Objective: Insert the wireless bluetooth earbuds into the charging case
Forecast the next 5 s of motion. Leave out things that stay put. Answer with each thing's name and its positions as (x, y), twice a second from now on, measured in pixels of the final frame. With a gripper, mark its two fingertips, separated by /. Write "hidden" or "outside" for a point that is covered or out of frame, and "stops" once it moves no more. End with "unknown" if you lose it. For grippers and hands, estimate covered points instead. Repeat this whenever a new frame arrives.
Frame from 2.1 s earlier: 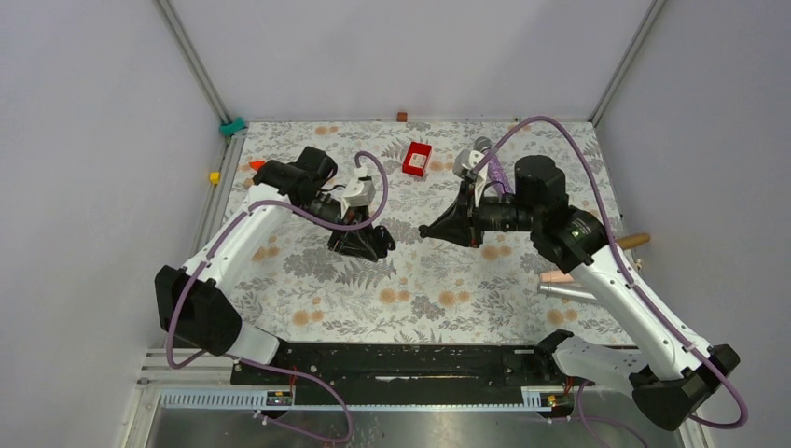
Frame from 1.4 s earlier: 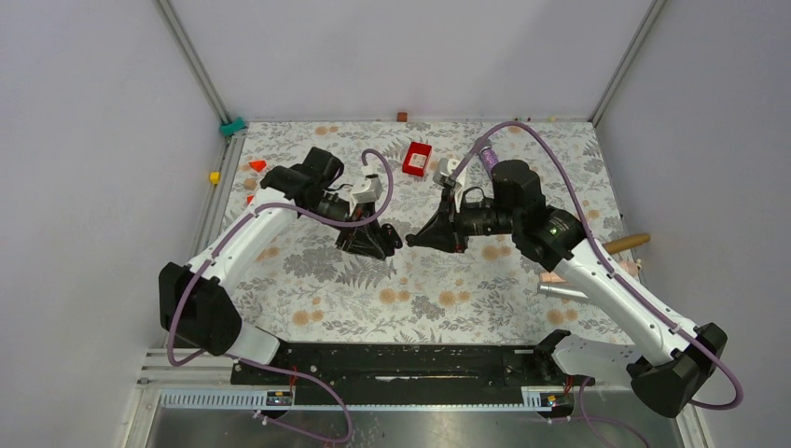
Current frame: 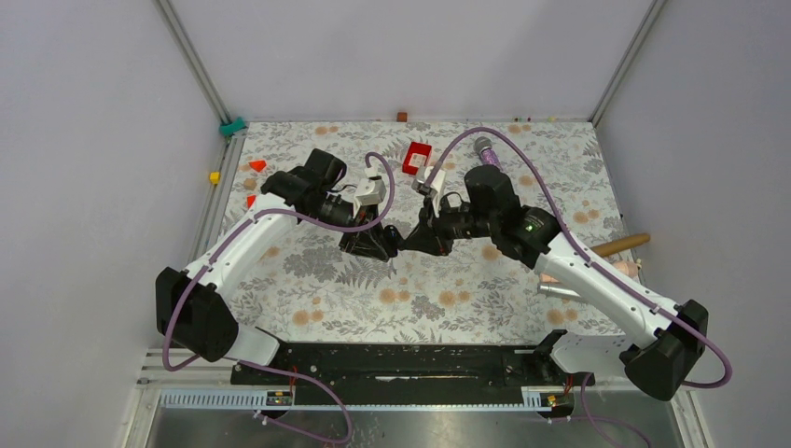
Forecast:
robot's right gripper: (404, 245)/(405, 242) (402, 246)/(403, 243) (401, 247)/(402, 244) (399, 249)/(400, 247) (398, 249)/(399, 247) (397, 256)/(400, 246) (410, 244)/(413, 235) (422, 212)/(426, 208) (443, 209)/(445, 208) (457, 220)/(461, 219) (457, 223)/(460, 222)

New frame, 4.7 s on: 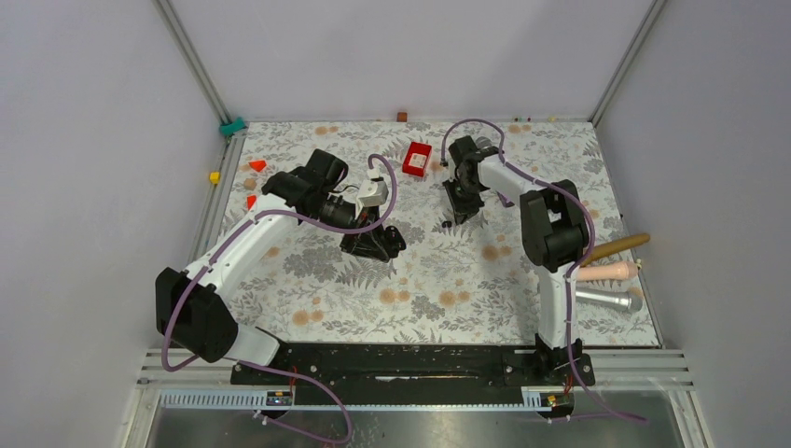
black earbud: (446, 224) (446, 224) (439, 226) (435, 228) stops
robot's right gripper: (457, 223)/(461, 222) (453, 225)/(457, 224) (446, 229)/(449, 228) (439, 235)/(442, 235) (434, 239)/(437, 238) (444, 224)/(449, 223) (444, 224)/(449, 223) (442, 227)/(447, 226) (439, 229)/(445, 228) (436, 230)/(442, 230) (432, 229)/(436, 229)

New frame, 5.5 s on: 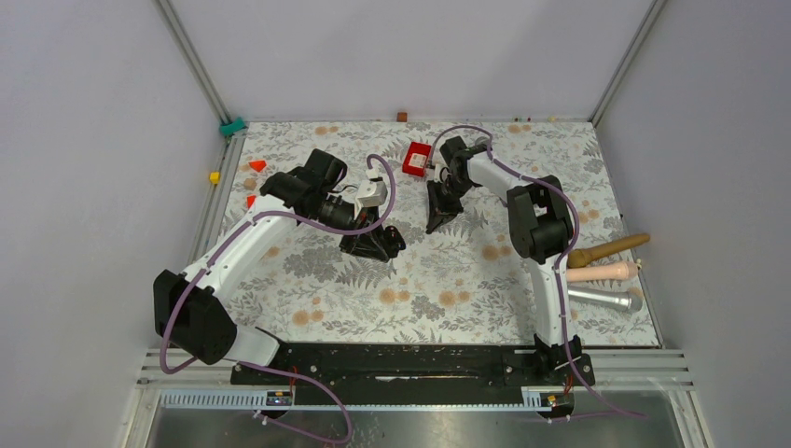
black earbud: (430, 230) (432, 224) (440, 203) (446, 190) (438, 203) (421, 222) (407, 234) (402, 237) stops
robot's right gripper: (430, 229)/(431, 229) (432, 225)/(434, 225) (440, 200)/(442, 200) (450, 189)/(452, 188) (444, 199)/(445, 198) (423, 225)/(423, 224) (410, 234)/(410, 232) (403, 239)/(404, 237) stops

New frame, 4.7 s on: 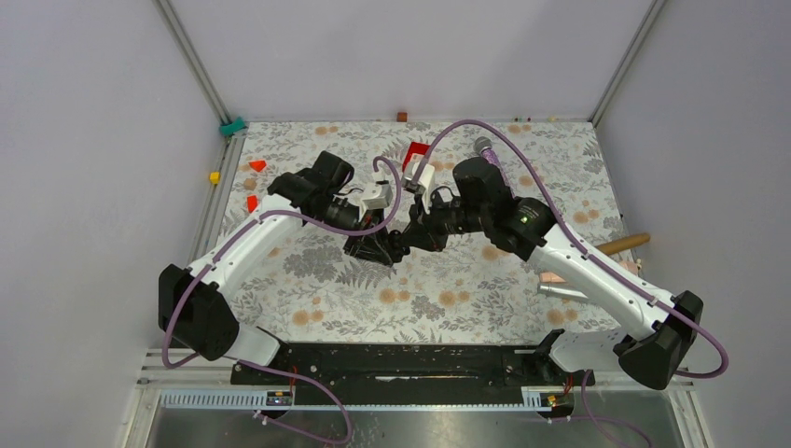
robot's right gripper: (399, 241)/(400, 238) (398, 243)/(399, 240) (395, 246)/(397, 242) (394, 247)/(395, 243) (397, 246)/(400, 237) (403, 236)/(404, 233) (408, 240)/(409, 237) (405, 247)/(406, 244) (404, 251)/(406, 245) (424, 238)/(441, 202) (464, 216)/(493, 185)

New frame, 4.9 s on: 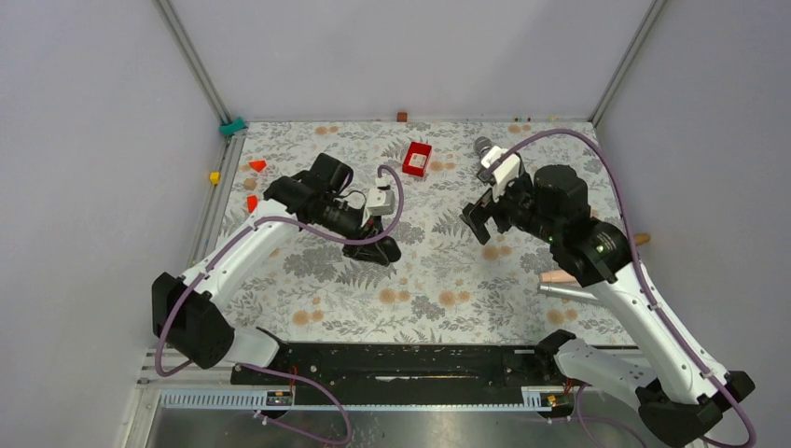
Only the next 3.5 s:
black charging case: (391, 250) (399, 224) (374, 206) (362, 196) stops
robot's left gripper: (391, 255)/(390, 262) (399, 230)/(401, 234) (374, 213)/(379, 213) (365, 206)/(371, 205) (361, 205)/(370, 202) (353, 204)/(371, 198) (323, 184)/(349, 189) (289, 199)/(319, 217)
robot's right gripper: (461, 214)/(489, 182) (473, 236)/(501, 209) (473, 234)/(502, 208) (473, 234)/(502, 209) (473, 234)/(503, 209) (474, 234)/(503, 209) (485, 228)/(518, 204) (524, 231)/(568, 213)

